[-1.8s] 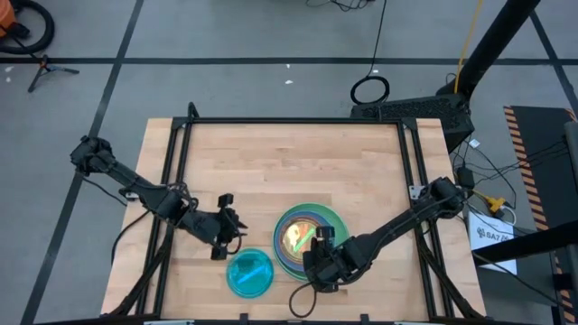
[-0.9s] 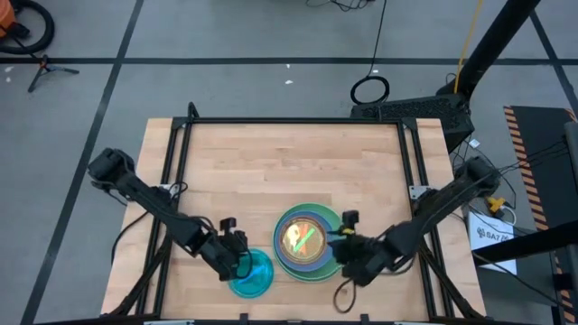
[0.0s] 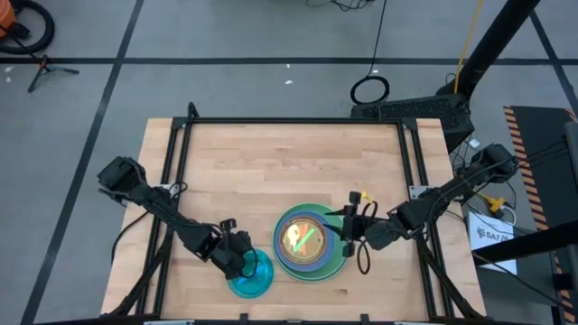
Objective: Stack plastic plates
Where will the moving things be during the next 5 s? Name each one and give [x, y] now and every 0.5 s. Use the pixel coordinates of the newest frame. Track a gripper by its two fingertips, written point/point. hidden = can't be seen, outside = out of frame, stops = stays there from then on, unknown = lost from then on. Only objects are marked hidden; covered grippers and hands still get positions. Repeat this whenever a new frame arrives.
translucent teal plate: [249, 274] [249, 272] [247, 270] [248, 265] [266, 250] [295, 231] [294, 235] [297, 238] [302, 240] [298, 239] [275, 207]
translucent amber plate: [302, 240] [302, 240] [302, 240] [302, 240] [302, 240] [302, 240] [302, 240] [302, 240] [302, 240] [298, 239] [275, 208]
blue plastic plate: [304, 241] [304, 241] [304, 241] [304, 241] [304, 241] [304, 241] [304, 241] [304, 241] [304, 241] [300, 240] [276, 208]
large green plate: [311, 242] [311, 242] [311, 242] [311, 242] [311, 242] [311, 242] [311, 242] [311, 242] [311, 242] [307, 240] [281, 205]
robot's left gripper: [245, 246]/[246, 252] [244, 246]/[245, 252] [245, 248]/[245, 250] [242, 242]/[242, 242] [255, 232]/[255, 232] [278, 210]/[279, 211] [283, 215]/[283, 216] [284, 211]/[288, 219] [273, 216]/[276, 225] [266, 213]/[267, 224] [258, 206]/[260, 217]
robot's right gripper: [323, 223]/[325, 214] [323, 224]/[325, 214] [323, 225]/[324, 216] [323, 225]/[324, 216] [322, 223]/[324, 214] [323, 223]/[324, 214] [323, 221]/[324, 212] [323, 222]/[324, 212] [333, 285]/[331, 277] [330, 290]/[330, 285] [305, 228]/[306, 227]

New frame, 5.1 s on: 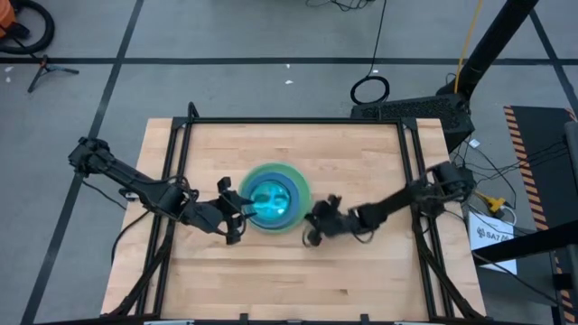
robot's left gripper: [255, 203]/[257, 214] [250, 208]/[250, 219] [231, 184]/[231, 195] [217, 181]/[217, 191] [226, 194]/[225, 204] stops
robot's right gripper: [303, 218]/[304, 216] [298, 208]/[298, 208] [324, 185]/[324, 185] [350, 190]/[350, 190] [361, 200]/[361, 200] stops

